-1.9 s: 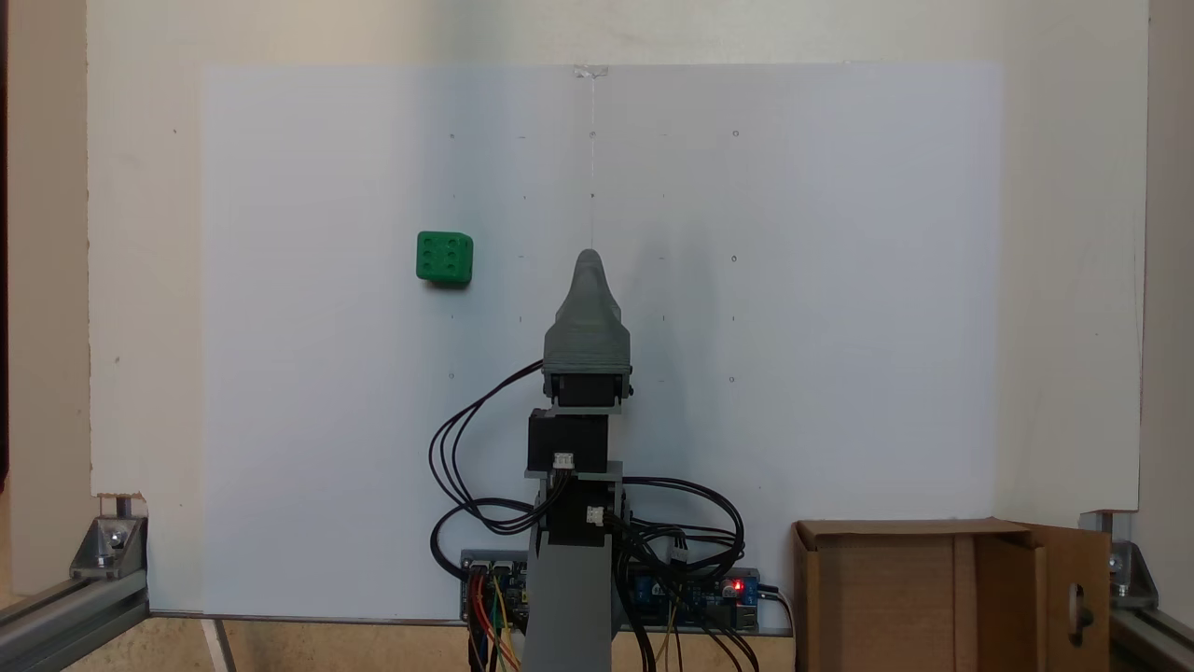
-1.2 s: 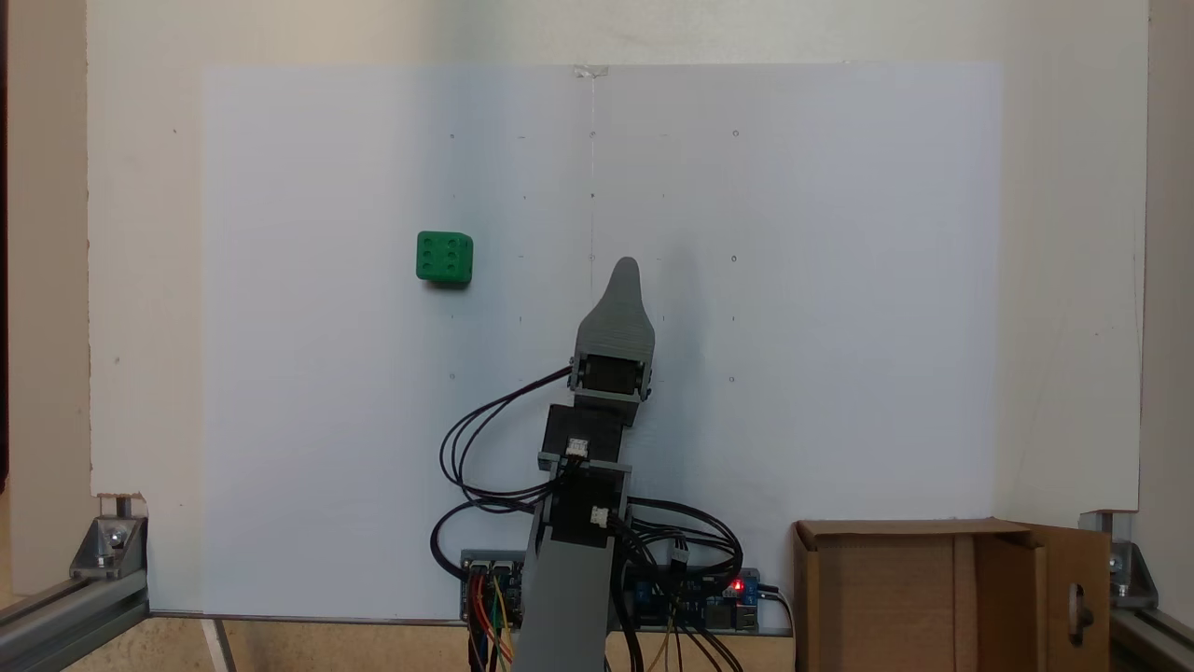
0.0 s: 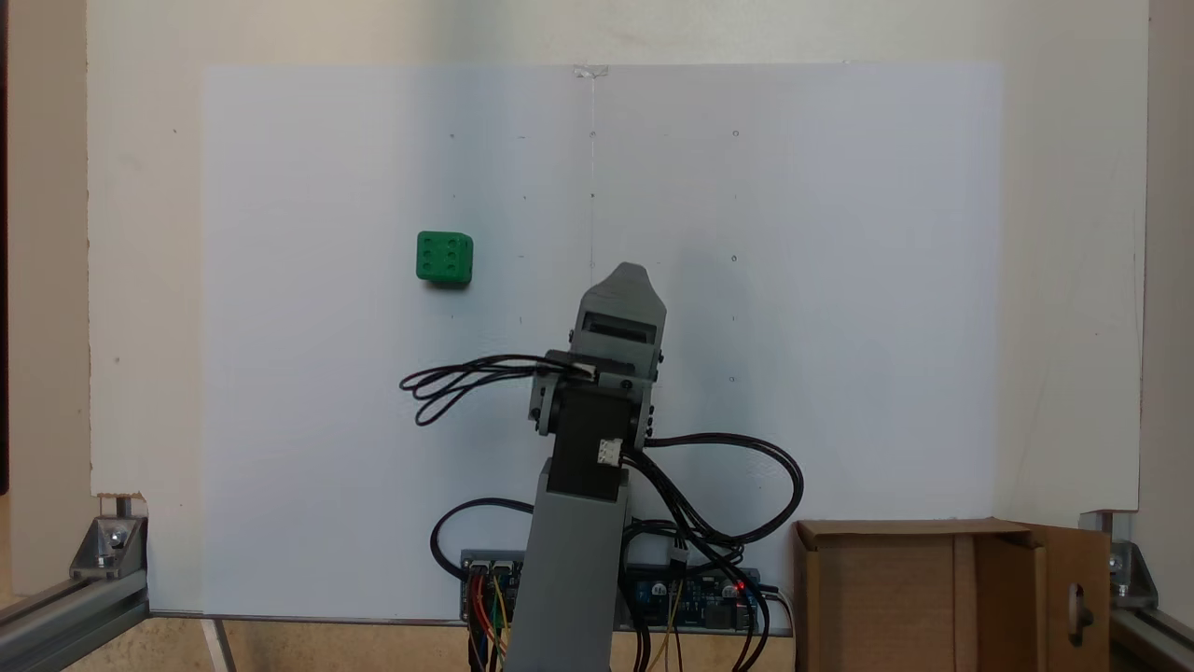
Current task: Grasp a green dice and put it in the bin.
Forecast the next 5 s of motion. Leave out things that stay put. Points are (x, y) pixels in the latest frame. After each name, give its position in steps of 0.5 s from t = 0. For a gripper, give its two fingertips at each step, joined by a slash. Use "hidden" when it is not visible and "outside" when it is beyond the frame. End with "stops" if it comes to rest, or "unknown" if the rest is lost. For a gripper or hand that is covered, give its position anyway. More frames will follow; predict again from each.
gripper: (622, 285)/(603, 359) (611, 322)/(595, 393) (593, 325)/(570, 394) (544, 271)/(527, 343) (454, 235)/(443, 311) (425, 237)/(417, 313) (427, 236)/(419, 311) (438, 230)/(427, 307) (441, 232)/(430, 306) (448, 229)/(435, 301) (453, 227)/(441, 297)

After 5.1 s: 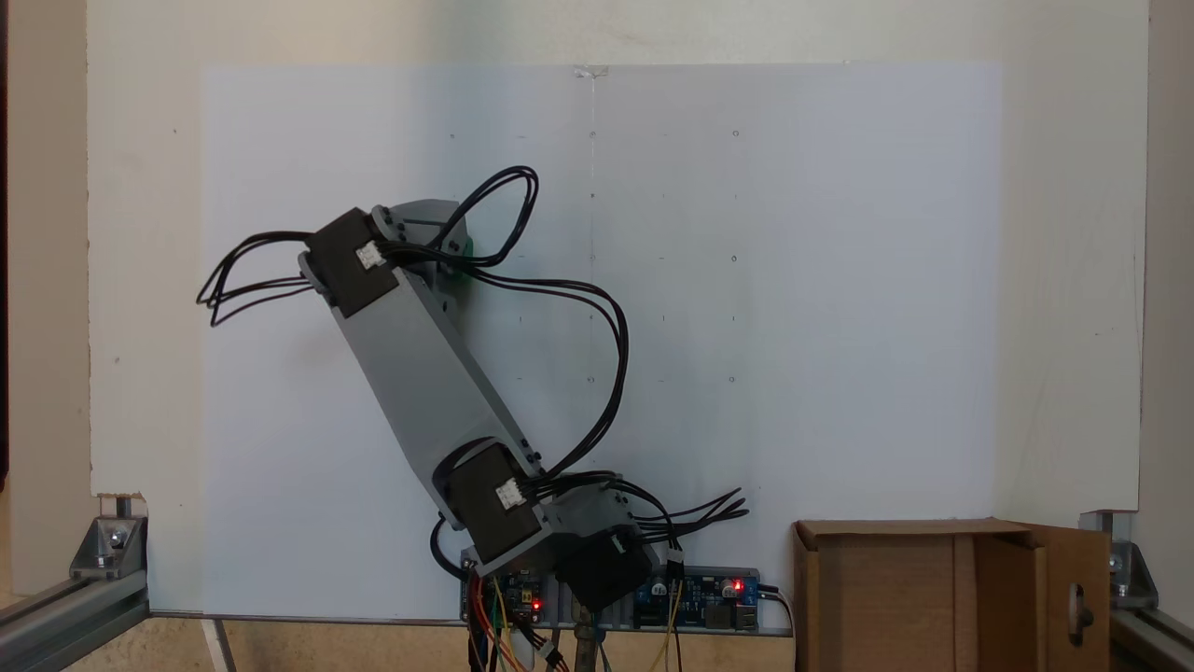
green dice: (444, 258) (444, 258) (444, 258) (444, 259) (444, 263) (448, 243) (451, 220) hidden hidden hidden (949, 508)
gripper: (458, 233)/(445, 302) (466, 228)/(453, 295) (463, 230)/(451, 296) (466, 238)/(455, 298) (458, 260)/(453, 294) (477, 246)/(468, 280) (456, 186)/(444, 226) (457, 185)/(444, 226) (706, 183)/(675, 215) (916, 342)/(873, 359) (991, 534)/(941, 534)

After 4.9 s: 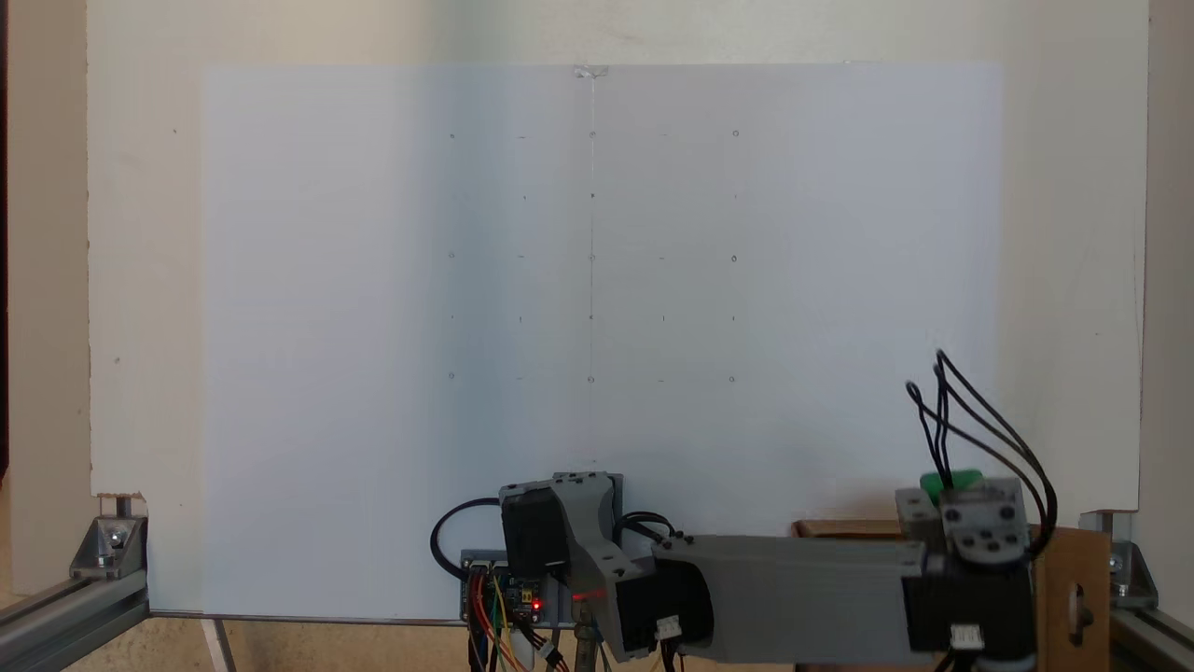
green dice: (953, 502) (932, 531) (911, 559) (897, 586) stops
gripper: (984, 494)/(935, 496) (981, 619)/(934, 613) (1045, 647)/(943, 631) (1079, 549)/(965, 549) (926, 226)/(846, 294) (622, 86)/(611, 185) (563, 85)/(564, 184) (574, 163)/(574, 244) (571, 156)/(573, 223) (585, 193)/(584, 248) (593, 263)/(591, 311)

